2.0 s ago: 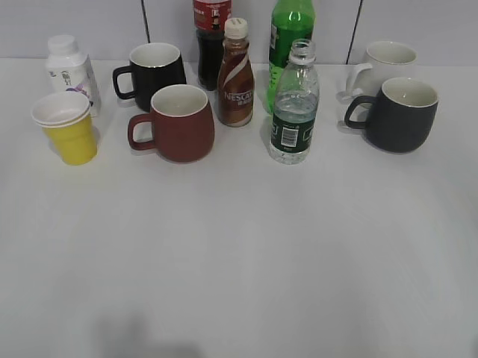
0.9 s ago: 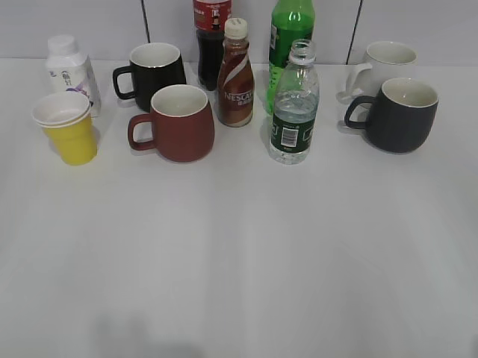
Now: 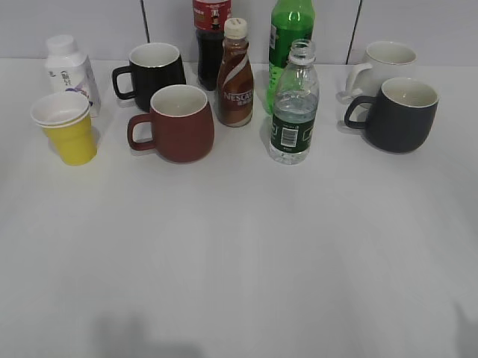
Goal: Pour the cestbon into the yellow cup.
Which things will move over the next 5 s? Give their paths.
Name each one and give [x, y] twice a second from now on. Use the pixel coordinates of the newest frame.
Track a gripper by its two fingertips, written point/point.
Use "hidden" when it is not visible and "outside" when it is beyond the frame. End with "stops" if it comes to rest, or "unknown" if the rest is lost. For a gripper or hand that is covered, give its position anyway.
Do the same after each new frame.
robot's left gripper: outside outside outside outside/[16, 149] [11, 152]/[53, 158] [37, 166]/[79, 172] [53, 147]/[93, 154] [57, 135]/[96, 141] [64, 136]/[99, 141] [68, 136]/[95, 140] [71, 135]/[98, 141]
robot's right gripper: outside outside [442, 87]/outside [403, 84]/[444, 75] [368, 83]/[405, 68] [358, 87]/[393, 75] [355, 91]/[389, 78] [354, 90]/[389, 78] [354, 89]/[389, 76] [352, 91]/[386, 77] [307, 128]/[343, 107]

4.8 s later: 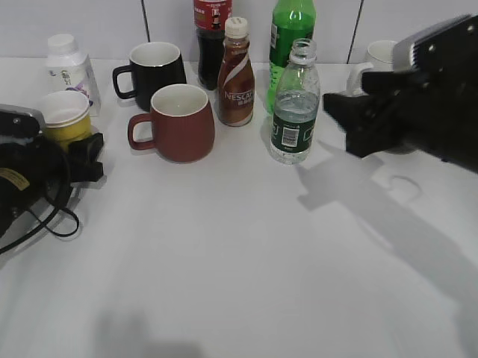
yellow paper cup: [66, 128] [64, 131] [89, 147] [117, 155] [160, 155] [192, 144] [195, 144] [223, 153] [232, 161] [238, 169] [244, 177]
clear water bottle with dark green label: [294, 104] [294, 104] [294, 104] [294, 101] [292, 97] [288, 85] [291, 95] [293, 96] [297, 98] [298, 99] [300, 100]
robot's left gripper: [71, 136]/[97, 141] [69, 141]/[97, 149] [101, 155]/[125, 168] [121, 166]/[141, 182] [175, 168]/[194, 190] [206, 151]/[225, 171] [210, 152]/[228, 172] [230, 161]/[248, 183] [237, 169]/[255, 192] [239, 175]/[256, 199] [249, 186]/[265, 212]
robot's right gripper: [330, 102]/[362, 85] [292, 139]/[328, 120] [274, 124]/[307, 106] [272, 120]/[294, 107] [267, 123]/[288, 108] [265, 108]/[285, 86] [267, 123]/[283, 96] [268, 118]/[281, 87] [283, 117]/[290, 83] [286, 116]/[289, 81] [286, 111]/[287, 77]

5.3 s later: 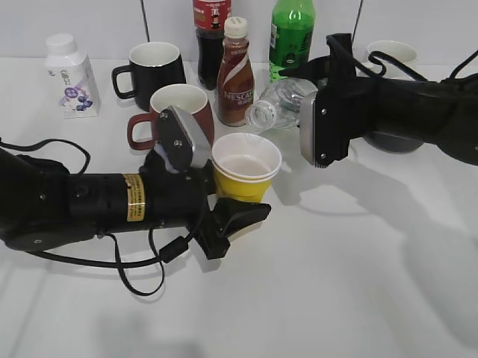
yellow paper cup: [243, 176] [243, 176] [243, 176] [243, 176] [243, 176] [243, 176] [243, 176] [243, 174] [241, 168] [224, 155] [167, 122]
clear water bottle with dark green label: [300, 99] [300, 95] [300, 91] [300, 87] [300, 85] [300, 83] [300, 80] [300, 78] [299, 75] [300, 64] [305, 44]
robot's left gripper: [247, 185]/[264, 210] [247, 185]/[263, 210] [247, 185]/[263, 210] [247, 185]/[263, 210] [247, 184]/[264, 209] [247, 184]/[264, 209] [247, 184]/[264, 209] [247, 184]/[264, 210] [248, 182]/[265, 207] [239, 165]/[257, 188] [179, 136]/[199, 155]
robot's right gripper: [286, 109]/[285, 75] [288, 103]/[285, 69] [287, 97]/[283, 64] [289, 91]/[285, 58] [288, 87]/[284, 55] [291, 82]/[287, 50] [290, 77]/[286, 45] [290, 77]/[286, 44] [284, 89]/[291, 53] [275, 89]/[294, 60] [278, 65]/[302, 42]

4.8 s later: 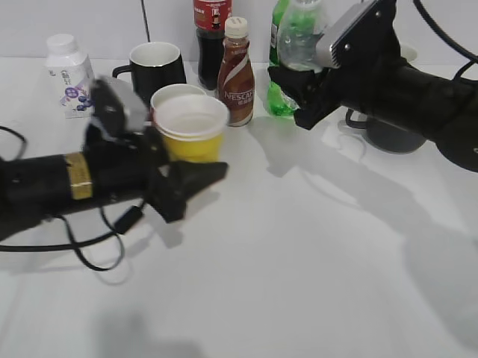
yellow paper cup: [192, 137] [117, 90] [83, 87] [68, 91] [80, 106] [89, 118] stops
clear water bottle with dark green label: [303, 46] [309, 38] [312, 37] [314, 37] [316, 37] [317, 37] [318, 37] [320, 42] [314, 60] [309, 77] [303, 92]
robot's left gripper: [205, 149]/[224, 169] [131, 104]/[153, 119] [75, 86]/[102, 95] [76, 105]/[103, 113] [93, 118]/[117, 125] [94, 126]/[119, 133] [91, 125]/[122, 134] [89, 124]/[121, 133] [85, 136]/[118, 145] [75, 148]/[110, 156] [55, 129]/[92, 139]
robot's right gripper: [275, 71]/[299, 47] [281, 59]/[307, 37] [285, 56]/[311, 37] [287, 60]/[313, 41] [288, 60]/[315, 42] [289, 60]/[315, 42] [289, 60]/[315, 42] [293, 63]/[319, 46] [286, 85]/[310, 69] [282, 102]/[305, 89] [275, 110]/[298, 99]

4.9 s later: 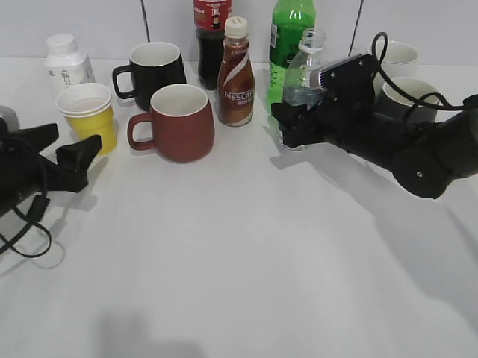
robot's left gripper: [58, 133]/[95, 143] [44, 102]/[85, 114] [41, 93]/[81, 102] [6, 90]/[49, 94] outside/[14, 89] outside outside outside outside outside outside
robot's right gripper: [277, 110]/[300, 99] [269, 113]/[301, 100] [277, 126]/[310, 114] [293, 151]/[327, 141] [306, 159]/[339, 150] [347, 138]/[382, 129] [412, 107]/[452, 92] [456, 176]/outside outside outside outside

